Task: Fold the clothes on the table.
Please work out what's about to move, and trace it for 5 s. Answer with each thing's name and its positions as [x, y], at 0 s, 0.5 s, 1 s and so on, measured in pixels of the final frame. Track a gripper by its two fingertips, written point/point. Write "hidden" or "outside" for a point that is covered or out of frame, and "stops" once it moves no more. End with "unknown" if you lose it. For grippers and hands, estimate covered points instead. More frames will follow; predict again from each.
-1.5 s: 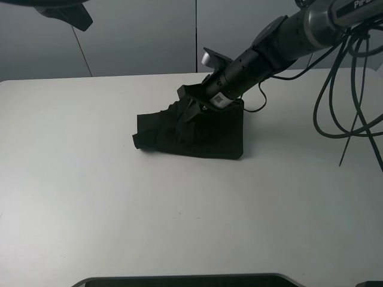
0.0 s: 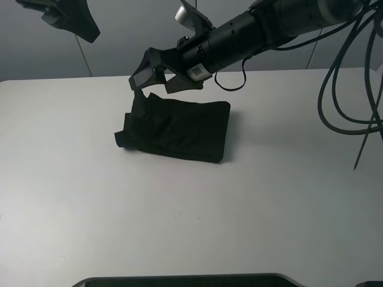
left gripper: [92, 42]/[99, 33] [123, 75]/[130, 68] [154, 108]/[161, 102] [145, 124]/[153, 117] [122, 134]/[132, 126] [108, 135]/[118, 124] [74, 82]/[81, 76] outside outside outside outside
right gripper: [133, 88]/[168, 92] [157, 106]/[182, 113] [182, 124]/[196, 134] [188, 130]/[200, 140] [188, 133]/[200, 142] [189, 133]/[200, 143] [186, 92]/[198, 104] outside outside outside outside

